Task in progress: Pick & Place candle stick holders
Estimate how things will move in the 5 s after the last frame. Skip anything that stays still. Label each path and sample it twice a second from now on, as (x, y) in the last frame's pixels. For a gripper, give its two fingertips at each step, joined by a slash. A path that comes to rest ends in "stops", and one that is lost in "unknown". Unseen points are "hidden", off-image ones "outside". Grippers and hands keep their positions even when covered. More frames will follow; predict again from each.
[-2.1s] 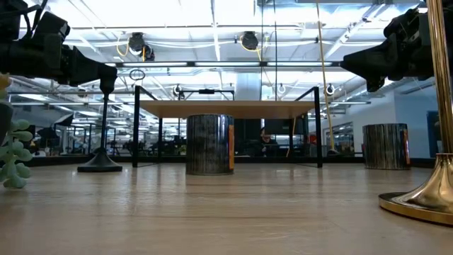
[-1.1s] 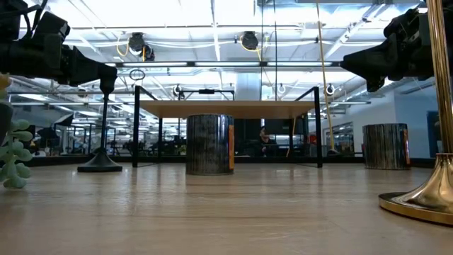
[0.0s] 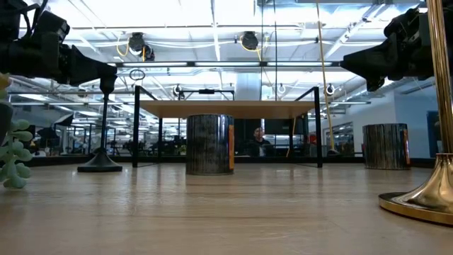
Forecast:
shiny metal cylindrical holder with orange label: (386, 147) (386, 147) (386, 147) (386, 147) (386, 147) (386, 147) (386, 147) (388, 146) (388, 140) (366, 111) (291, 57)
robot's left gripper: (117, 71)/(117, 70) (117, 70)/(117, 69) (118, 67)/(117, 63) (117, 60)/(117, 55) (117, 57)/(116, 53) (117, 56)/(116, 51) (116, 51)/(116, 47) (116, 49)/(116, 46) (115, 47)/(115, 43) stops
robot's right gripper: (349, 69)/(346, 73) (348, 48)/(345, 51) (341, 64)/(338, 67) (339, 56)/(335, 61) (337, 50)/(331, 58) (370, 84)/(366, 91) (389, 114)/(391, 116) (388, 133)/(391, 131) (382, 132)/(382, 132) (361, 85)/(361, 86) (296, 28)/(296, 28)

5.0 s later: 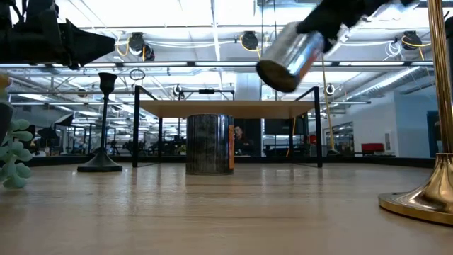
shiny metal cylindrical holder with orange label: (291, 57) (273, 58) (282, 90) (280, 90) (280, 90) (280, 90) (280, 90) (280, 90) (280, 90) hidden hidden
robot's left gripper: (115, 46)/(115, 41) (115, 44)/(115, 39) (115, 45)/(115, 39) (115, 45)/(115, 39) (115, 45)/(115, 39) (115, 45)/(115, 39) (115, 46)/(115, 40) (115, 46)/(115, 40) (114, 41)/(113, 34) (115, 38)/(111, 31) (115, 38)/(111, 31)
robot's right gripper: (296, 28)/(296, 28) (271, 46)/(271, 46) (278, 81)/(278, 81) (276, 79)/(276, 80) (266, 72)/(268, 74) (250, 54)/(250, 58) (234, 60)/(234, 67) (240, 74)/(234, 78) (228, 84)/(221, 88) (224, 123)/(217, 122) (228, 135)/(228, 135)

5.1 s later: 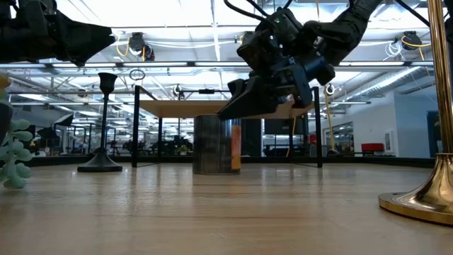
shiny metal cylindrical holder with orange label: (217, 145) (251, 142) (263, 145) (254, 28) (241, 40) (246, 81) (245, 85) (243, 86) stops
robot's right gripper: (232, 136)/(230, 136) (267, 130)/(261, 130) (269, 131)/(269, 131) (270, 0)/(270, 0) (247, 28)/(247, 28) (248, 69)/(248, 69) (249, 75)/(248, 75) (245, 75)/(245, 75) (244, 76)/(244, 76) (243, 76)/(242, 76) (236, 67)/(235, 66)

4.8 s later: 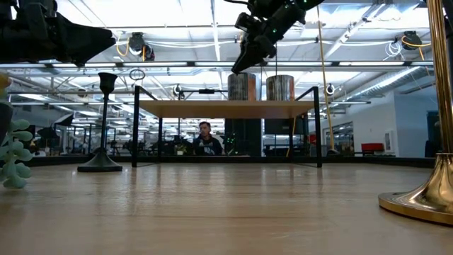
shiny metal cylindrical holder with orange label: (242, 89) (242, 89) (235, 89) (231, 90) stops
shiny metal cylindrical holder: hidden hidden hidden hidden hidden hidden hidden hidden (432, 118) (339, 109) (266, 100)
robot's left gripper: (116, 39)/(112, 34) (117, 44)/(112, 38) (117, 44)/(112, 38) (117, 44)/(112, 38) (117, 44)/(112, 36) (123, 36)/(119, 28) (127, 41)/(125, 33) (126, 37)/(125, 31) (133, 31)/(129, 25) (158, 40)/(152, 38) (179, 37)/(172, 39)
robot's right gripper: (237, 70)/(235, 69) (245, 62)/(246, 61) (255, 77)/(256, 75) (252, 78)/(252, 75) (288, 46)/(285, 49) (439, 87)/(424, 96) outside outside (445, 111)/(445, 111) (307, 83)/(307, 83) (271, 87)/(271, 87)

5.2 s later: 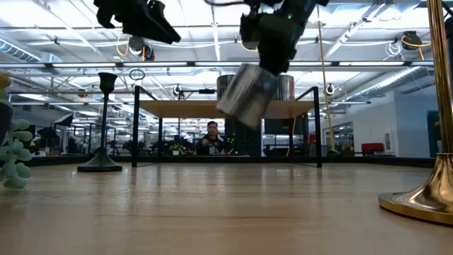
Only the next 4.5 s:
shiny metal cylindrical holder: (248, 96) (246, 131) (246, 138) (255, 145) (255, 145) (255, 145) (251, 145) (241, 145) (232, 143) (222, 103)
robot's left gripper: (181, 40)/(174, 42) (180, 40)/(169, 41) (180, 42)/(169, 42) (180, 43)/(169, 41) (209, 64)/(199, 63) (250, 79)/(242, 77) (249, 105)/(243, 106) (237, 122)/(231, 124) (231, 125)/(231, 126) (212, 79)/(212, 79)
robot's right gripper: (260, 91)/(260, 91) (254, 122)/(254, 122) (251, 129)/(251, 129) (247, 127)/(246, 127) (275, 85)/(274, 87) (297, 115)/(295, 116) (278, 138)/(277, 138) (269, 130)/(269, 131) stops

